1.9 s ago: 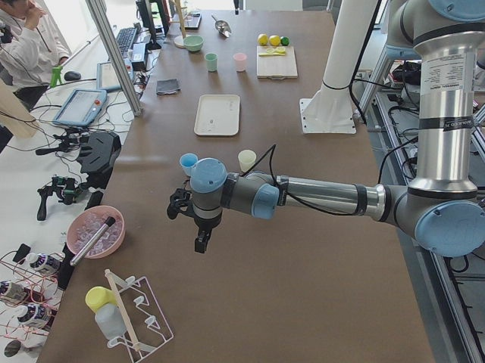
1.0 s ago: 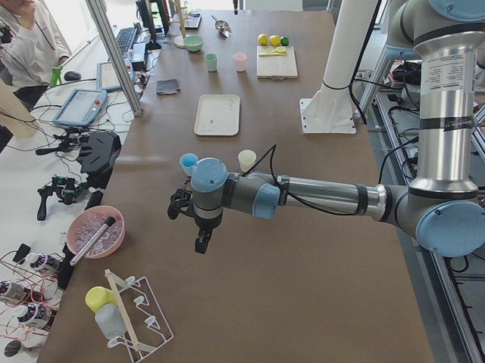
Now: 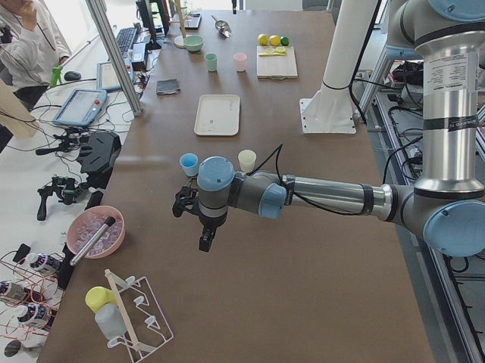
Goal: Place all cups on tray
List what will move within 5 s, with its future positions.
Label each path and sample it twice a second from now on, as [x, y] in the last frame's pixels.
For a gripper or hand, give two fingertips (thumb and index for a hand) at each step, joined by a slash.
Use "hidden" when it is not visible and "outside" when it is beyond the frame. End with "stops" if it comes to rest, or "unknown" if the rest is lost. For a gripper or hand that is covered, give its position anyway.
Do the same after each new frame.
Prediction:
pink cup: [240, 62] [240, 62] [240, 62] [240, 62] [240, 62] [240, 62] [240, 62] [240, 62] [235, 60] [228, 65] [221, 72]
hand on the left: [26, 5]/[31, 2] [27, 6]/[31, 4] [29, 8]/[32, 5] [30, 10]/[33, 7] [32, 11]/[35, 8] [36, 28]/[40, 26] [41, 52]/[46, 53] [45, 73]/[52, 76] outside outside outside
robot's left gripper: [209, 249]/[217, 224] [212, 245]/[221, 220] [220, 243]/[228, 218] [225, 239]/[233, 214] [226, 241]/[234, 216] [225, 239]/[232, 213] [222, 235]/[229, 210] [219, 226]/[224, 201] [219, 206]/[221, 185] [229, 185]/[230, 166] [235, 175]/[238, 158]
robot's right gripper: [234, 17]/[233, 13] [235, 19]/[233, 15] [236, 22]/[233, 19] [238, 24]/[235, 22] [236, 35]/[235, 32] [237, 53]/[236, 50] [239, 61]/[238, 56] [239, 61]/[239, 60] [234, 59]/[234, 59] [221, 58]/[221, 58] [221, 70]/[221, 70]

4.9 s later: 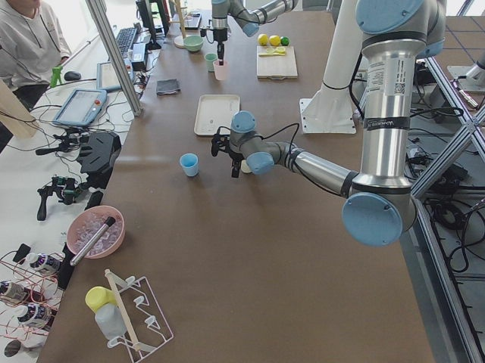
pink cup: [221, 70] [221, 83] [221, 90] hidden hidden hidden hidden hidden hidden hidden [224, 96]
green cup: [211, 62] [211, 62] [211, 62] [211, 62] [211, 62] [211, 62] [211, 62] [211, 62] [211, 66] [209, 72] [208, 79]
pale yellow cup: [247, 161] [247, 161] [244, 154] [237, 136] [229, 124] [221, 122] [217, 121] stops
robot's left gripper: [234, 176]/[237, 159] [240, 172]/[243, 158] [244, 168]/[245, 162] [240, 148]/[240, 147] [223, 125]/[223, 125] [216, 124]/[216, 124] [212, 125]/[213, 118] [211, 126]/[212, 112] [191, 137]/[194, 122] [172, 165]/[179, 149] [180, 172]/[186, 157]
robot's right gripper: [221, 69]/[221, 69] [220, 82]/[220, 82] [222, 90]/[222, 90] [223, 94]/[223, 92] [213, 74]/[215, 69] [203, 56]/[205, 51] [203, 54]/[204, 48] [211, 60]/[211, 53] [212, 62]/[212, 59] [207, 63]/[207, 63] [208, 77]/[208, 76]

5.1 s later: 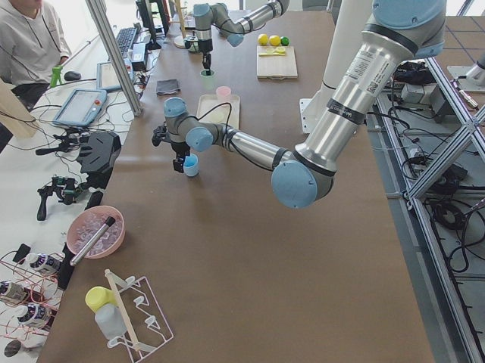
green cup: [208, 79] [211, 88] hidden hidden hidden [211, 93] stops
blue cup: [189, 164] [189, 164] [193, 142] [198, 118] [199, 118] [201, 119] [202, 119] hidden [202, 119] stops
hand on the right: [62, 59]/[60, 64] [62, 59]/[60, 64] [62, 59]/[60, 64] [62, 59]/[60, 64] [62, 59]/[60, 64] [62, 59]/[60, 64] [62, 59]/[60, 64] [66, 54]/[70, 57] [68, 48]/[74, 50] [69, 44]/[77, 46] [70, 42]/[77, 44]
robot's left gripper: [182, 173]/[188, 158] [188, 174]/[191, 167] [182, 148]/[182, 148] [197, 121]/[197, 121] [203, 116]/[203, 116] [197, 119]/[198, 108] [187, 146]/[194, 130] [176, 198]/[189, 179] [198, 231]/[208, 208] [196, 232]/[207, 209] [191, 227]/[204, 205]
robot's right gripper: [208, 78]/[208, 78] [211, 85]/[211, 85] [210, 87]/[212, 84] [203, 65]/[206, 60] [207, 50]/[208, 46] [209, 46]/[210, 42] [212, 33]/[213, 29] [217, 21]/[217, 16] [219, 17]/[218, 11] [223, 16]/[222, 10] [225, 17]/[224, 11]

